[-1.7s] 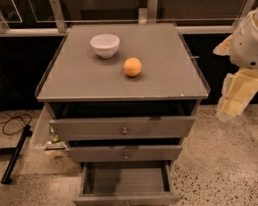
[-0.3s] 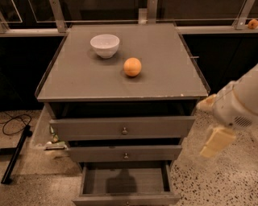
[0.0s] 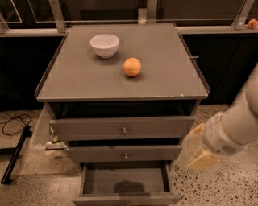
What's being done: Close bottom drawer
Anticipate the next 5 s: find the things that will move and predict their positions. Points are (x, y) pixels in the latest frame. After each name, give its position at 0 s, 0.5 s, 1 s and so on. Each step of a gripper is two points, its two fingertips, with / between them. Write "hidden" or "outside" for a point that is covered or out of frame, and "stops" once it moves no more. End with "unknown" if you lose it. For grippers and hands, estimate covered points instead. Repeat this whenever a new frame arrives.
robot gripper with yellow fingers: (187, 138)/(188, 166) (181, 158)/(182, 169) (177, 168)/(178, 173) (174, 176)/(176, 180) (173, 188)/(174, 191) (169, 192)/(170, 195) (167, 196)/(168, 199) (163, 198)/(164, 201) (158, 194)/(159, 197) (162, 188)/(162, 191) (162, 187)/(163, 190)

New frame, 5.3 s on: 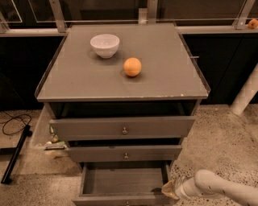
gray wooden drawer: (127, 184) (127, 184) (127, 184) (127, 184) (127, 184) (127, 184) (127, 184) (127, 183) (127, 178) (126, 171) (126, 168)
robot gripper with yellow fingers: (162, 189)/(162, 192) (157, 195)/(157, 197) (154, 198)/(154, 201) (154, 201)/(155, 203) (155, 204)/(156, 204) (155, 204)/(156, 204) (155, 204)/(156, 204) (155, 201)/(158, 204) (154, 190)/(157, 204) (150, 179)/(152, 200) (149, 173)/(149, 181)

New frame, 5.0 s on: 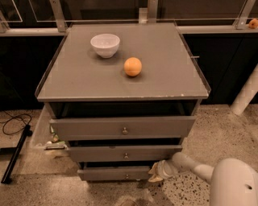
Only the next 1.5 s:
robot gripper with yellow fingers: (149, 173)/(149, 181) (149, 169)/(152, 191) (149, 172)/(152, 193) (149, 176)/(151, 193)

